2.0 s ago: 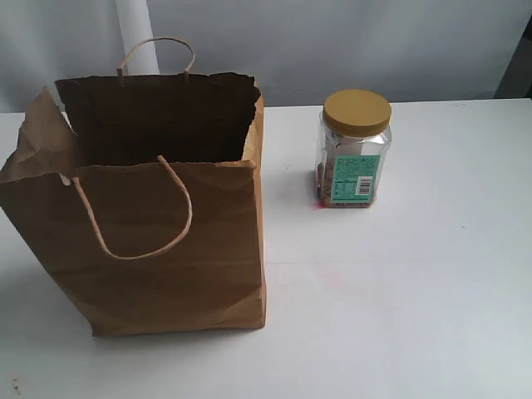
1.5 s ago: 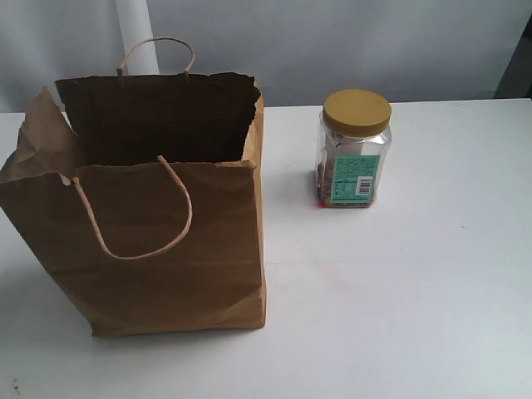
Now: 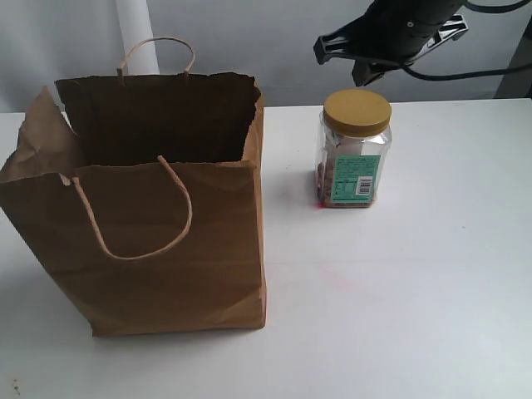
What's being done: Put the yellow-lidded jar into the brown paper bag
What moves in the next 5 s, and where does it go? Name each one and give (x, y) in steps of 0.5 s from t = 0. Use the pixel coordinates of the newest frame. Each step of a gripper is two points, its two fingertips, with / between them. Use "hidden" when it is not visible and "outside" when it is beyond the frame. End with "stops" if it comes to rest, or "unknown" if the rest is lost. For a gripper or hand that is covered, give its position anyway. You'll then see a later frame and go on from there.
yellow-lidded clear jar: (353, 149) (353, 149) (353, 149) (353, 149) (353, 149) (355, 150) (392, 20) (256, 3) (203, 54) (171, 122) (152, 163)
robot's right gripper: (358, 77)/(358, 77) (327, 80)/(393, 62) (321, 87)/(394, 76) (319, 98)/(389, 90) (317, 116)/(385, 109) (324, 117)/(386, 110) outside outside outside (60, 16)/outside (94, 143)/(174, 112)

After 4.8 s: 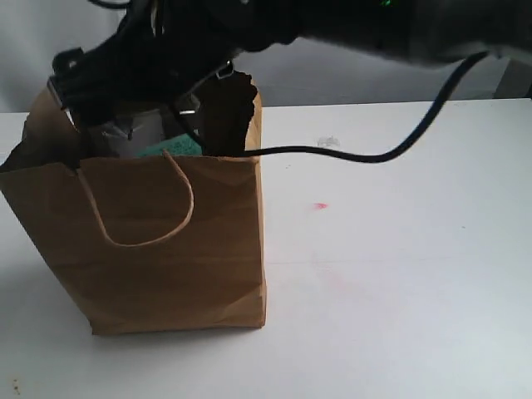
robot's right gripper: (82, 100)/(171, 71) (106, 174)/(180, 142) (125, 197)/(193, 166) (123, 194)/(192, 165) (124, 207)/(198, 175) (93, 143)/(181, 117) (170, 87)/(170, 87) (338, 179)/(338, 179) (398, 290)/(398, 290) (514, 225)/(514, 225) outside

